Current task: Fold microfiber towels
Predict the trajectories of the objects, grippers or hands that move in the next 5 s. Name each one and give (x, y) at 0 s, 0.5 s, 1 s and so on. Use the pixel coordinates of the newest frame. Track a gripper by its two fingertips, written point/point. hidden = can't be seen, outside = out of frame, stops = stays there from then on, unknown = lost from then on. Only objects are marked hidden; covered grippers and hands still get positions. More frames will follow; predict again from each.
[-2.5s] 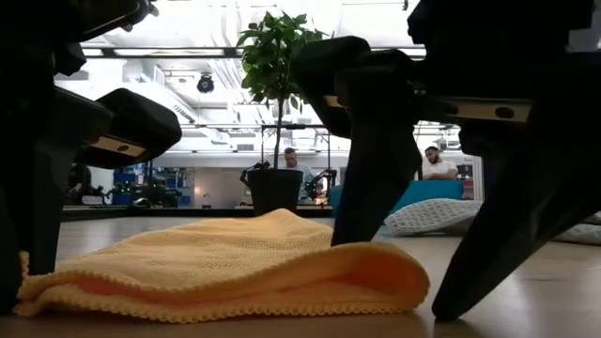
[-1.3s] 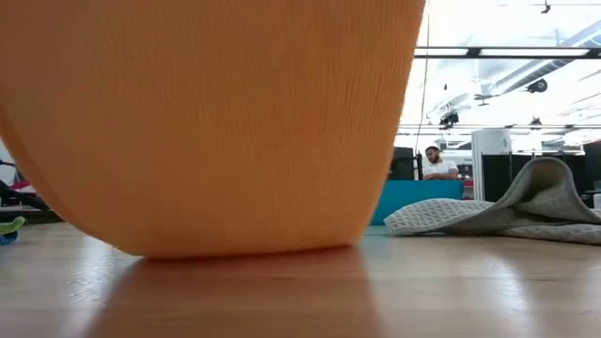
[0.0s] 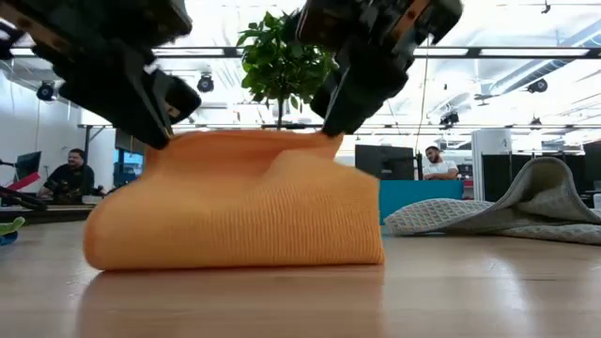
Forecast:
orange microfiber towel: (239, 207) (252, 216) (244, 219) (240, 226) (227, 226) (227, 226) (227, 226) (235, 228) (240, 228) (195, 160) (186, 186)
robot's left gripper: (164, 148)/(164, 148) (200, 172)/(200, 172) (218, 176)/(218, 176) (210, 207)/(210, 207) (221, 176)/(222, 181) (206, 171)/(192, 169) (161, 211)/(128, 216) (167, 250)/(140, 260) (153, 244)/(152, 244) (84, 91)/(84, 91) (83, 150)/(83, 150)
robot's right gripper: (327, 136)/(327, 136) (318, 161)/(318, 161) (313, 185)/(313, 185) (311, 193)/(311, 193) (321, 188)/(324, 190) (302, 115)/(300, 127) (294, 161)/(284, 165) (323, 253)/(312, 243) (325, 240)/(324, 240) (341, 104)/(340, 105) (296, 119)/(295, 119)

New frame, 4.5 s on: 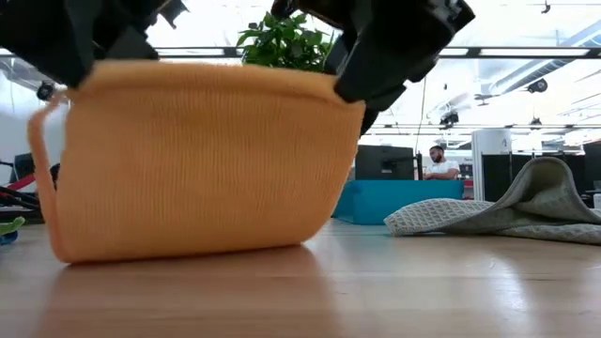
orange microfiber towel: (195, 160) (186, 186) (193, 197) (184, 211) (175, 222) (178, 221) (177, 218) (177, 217) (178, 217) (166, 218) (147, 219)
robot's left gripper: (84, 91)/(84, 91) (83, 150)/(83, 150) (102, 178)/(102, 178) (116, 198)/(116, 198) (109, 212)/(109, 212) (115, 213)/(115, 213) (107, 218)/(107, 218) (109, 219)/(109, 219) (111, 215)/(111, 215) (120, 203)/(120, 203) (104, 208)/(104, 208)
robot's right gripper: (341, 104)/(340, 105) (296, 119)/(295, 119) (282, 132)/(282, 133) (274, 146)/(274, 147) (269, 200)/(269, 200) (259, 198)/(259, 198) (242, 177)/(247, 183) (229, 164)/(229, 169) (228, 156)/(221, 157) (225, 195)/(220, 187) (203, 213)/(210, 209)

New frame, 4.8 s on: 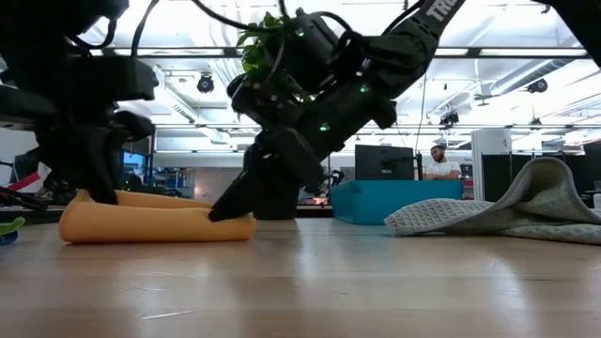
orange microfiber towel: (154, 220) (137, 219) (141, 216) (141, 217) (131, 217) (123, 218) (115, 219) (131, 220) (222, 219) (234, 208) (221, 213)
robot's left gripper: (113, 204)/(113, 204) (99, 208)/(99, 208) (105, 204)/(105, 204) (107, 189)/(105, 195) (144, 190)/(134, 194) (116, 222)/(101, 227) (74, 206)/(67, 210) (70, 232)/(70, 232) (167, 197)/(167, 196) (173, 176)/(173, 176) (128, 203)/(128, 200)
robot's right gripper: (214, 215)/(216, 209) (184, 189)/(188, 185) (209, 227)/(214, 223) (211, 233)/(216, 229) (167, 171)/(175, 170) (199, 198)/(207, 196) (225, 183)/(240, 193) (228, 130)/(248, 165) (347, 64)/(362, 99) (356, 32)/(377, 83) (344, 50)/(365, 96)

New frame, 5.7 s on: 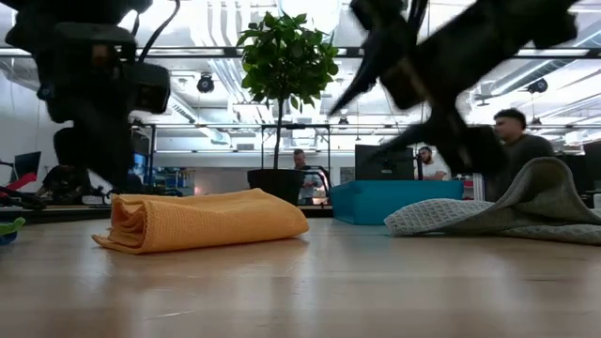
orange microfiber towel: (202, 222) (202, 222) (202, 222) (203, 223) (203, 223) (195, 222) (181, 223) (178, 223) (269, 223) (300, 224) (300, 225)
robot's left gripper: (126, 188)/(131, 169) (202, 200)/(207, 186) (202, 238)/(206, 221) (224, 220)/(231, 200) (230, 229)/(237, 208) (229, 218)/(236, 195) (154, 211)/(145, 200) (128, 216)/(83, 231) (215, 217)/(181, 242) (238, 173)/(211, 194) (233, 177)/(205, 198)
robot's right gripper: (329, 122)/(357, 161) (289, 116)/(313, 161) (281, 70)/(302, 121) (296, 168)/(325, 204) (284, 204)/(312, 236) (263, 204)/(293, 232) (260, 143)/(276, 166) (294, 142)/(302, 157) (376, 99)/(358, 116) (405, 186)/(364, 165) (373, 257)/(334, 218)

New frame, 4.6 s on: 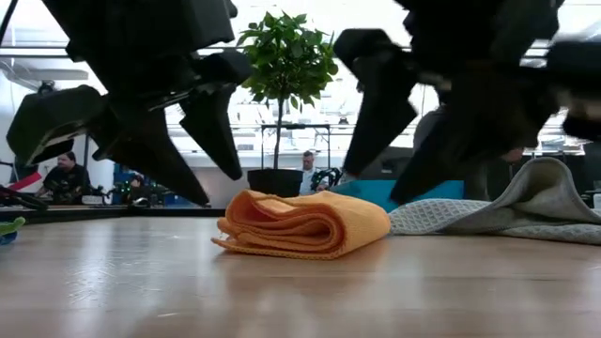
orange microfiber towel: (302, 224) (300, 225) (298, 225) (295, 227) (295, 228) (295, 228) (298, 221) (293, 221) (298, 148) (304, 76) (324, 29)
robot's left gripper: (235, 176)/(207, 197) (232, 177)/(204, 198) (212, 210)/(172, 236) (244, 208)/(203, 238) (260, 220)/(220, 252) (244, 253)/(202, 285) (219, 304)/(216, 306) (221, 303)/(220, 303) (244, 207)/(244, 207) (250, 17)/(250, 17) outside
robot's right gripper: (391, 203)/(350, 176) (370, 249)/(334, 212) (351, 251)/(319, 214) (345, 249)/(315, 214) (343, 249)/(314, 214) (342, 249)/(314, 214) (343, 249)/(315, 214) (319, 267)/(302, 244) (310, 182)/(309, 181) outside outside

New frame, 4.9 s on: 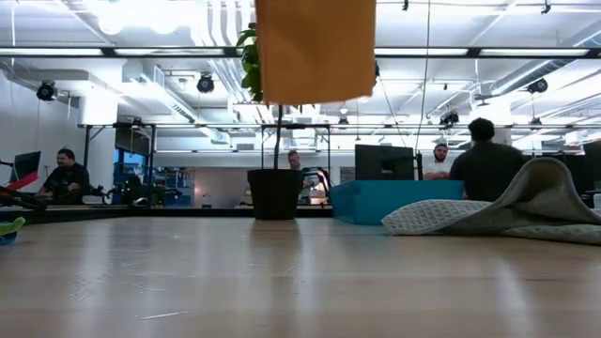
orange microfiber towel: (316, 23) (357, 52) (395, 87) (395, 134) (387, 161) (369, 154) (380, 179) (383, 191) hidden hidden hidden
robot's left gripper: outside (316, 4)/(316, 4) (362, 51)/(362, 51) (367, 99)/(367, 99) (361, 127)/(361, 127) (352, 117)/(352, 117) (357, 163)/(357, 163) (366, 175)/(366, 175) (368, 129)/(365, 140) (356, 82)/(360, 88) (346, 83)/(351, 90)
robot's right gripper: outside outside (405, 45)/(405, 46) (406, 99)/(406, 99) (397, 133)/(397, 133) (386, 124)/(386, 124) (393, 170)/(393, 170) (400, 178)/(400, 178) (410, 159)/(411, 161) (397, 194)/(397, 194) (382, 169)/(382, 169)

